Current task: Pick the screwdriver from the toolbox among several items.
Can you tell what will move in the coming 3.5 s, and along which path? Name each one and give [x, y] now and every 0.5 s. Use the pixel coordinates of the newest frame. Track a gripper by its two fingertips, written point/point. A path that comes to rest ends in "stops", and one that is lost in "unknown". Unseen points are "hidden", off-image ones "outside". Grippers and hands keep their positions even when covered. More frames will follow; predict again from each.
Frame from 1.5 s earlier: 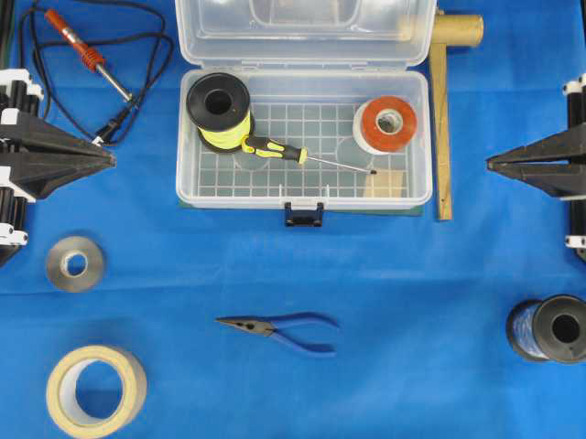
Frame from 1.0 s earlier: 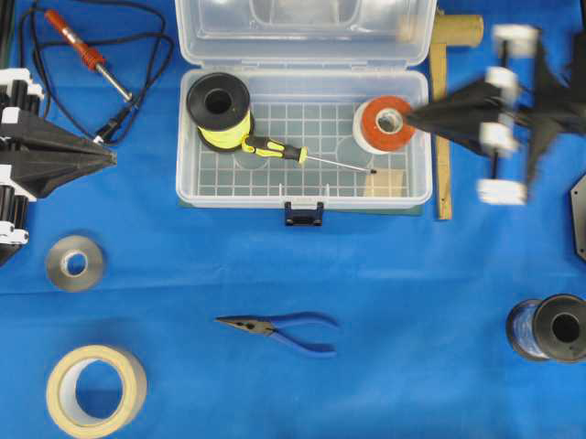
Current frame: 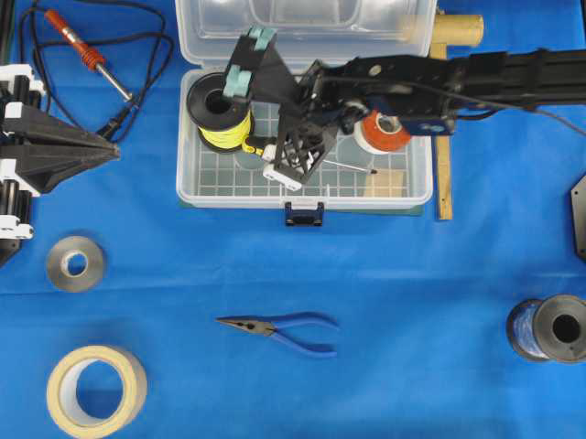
yellow and black screwdriver: [307, 156] [307, 160] [322, 138] [322, 224] [295, 284] [289, 292] stops
robot's left gripper: [111, 150]/[110, 156] [110, 150]/[110, 156] [110, 146]/[109, 152] [109, 140]/[109, 145] [110, 137]/[109, 143] [103, 134]/[103, 139] [92, 133]/[92, 139] [87, 133]/[87, 139]
robot's right gripper: [266, 161]/[287, 125] [275, 159]/[284, 143] [285, 137]/[295, 119] [290, 224]/[298, 201] [262, 289]/[268, 268] [257, 308]/[271, 260] [294, 268]/[307, 207] [445, 239]/[443, 170]

